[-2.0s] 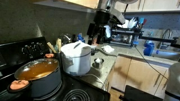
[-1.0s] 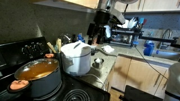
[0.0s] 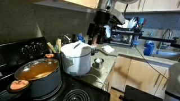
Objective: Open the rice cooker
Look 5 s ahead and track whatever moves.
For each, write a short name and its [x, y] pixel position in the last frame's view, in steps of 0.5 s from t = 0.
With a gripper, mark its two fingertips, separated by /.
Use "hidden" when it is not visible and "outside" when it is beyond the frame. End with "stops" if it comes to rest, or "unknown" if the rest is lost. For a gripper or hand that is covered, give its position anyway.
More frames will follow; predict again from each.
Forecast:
gripper: [97, 43]/[90, 44] [91, 47]/[81, 48] [87, 47]/[76, 46] [86, 42]/[75, 41] [86, 39]/[76, 37] [86, 39]/[76, 37] [84, 41]/[75, 40] [82, 44]/[72, 43] [79, 45]/[74, 44] [78, 44]/[74, 44] [77, 42]/[73, 42]

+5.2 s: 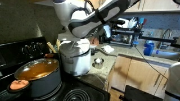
gripper: [76, 41]/[72, 41] [75, 38]/[70, 38] [73, 36]/[68, 37] [71, 35]/[67, 36] [74, 36]/[69, 37] [79, 37]/[75, 37] [82, 38]/[75, 38] [81, 40]/[72, 40] [80, 40]/[70, 40] [83, 38]/[72, 39] [83, 40]/[72, 41]

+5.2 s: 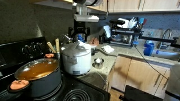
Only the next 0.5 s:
gripper: [85, 41]/[74, 43] [89, 42]/[78, 44]

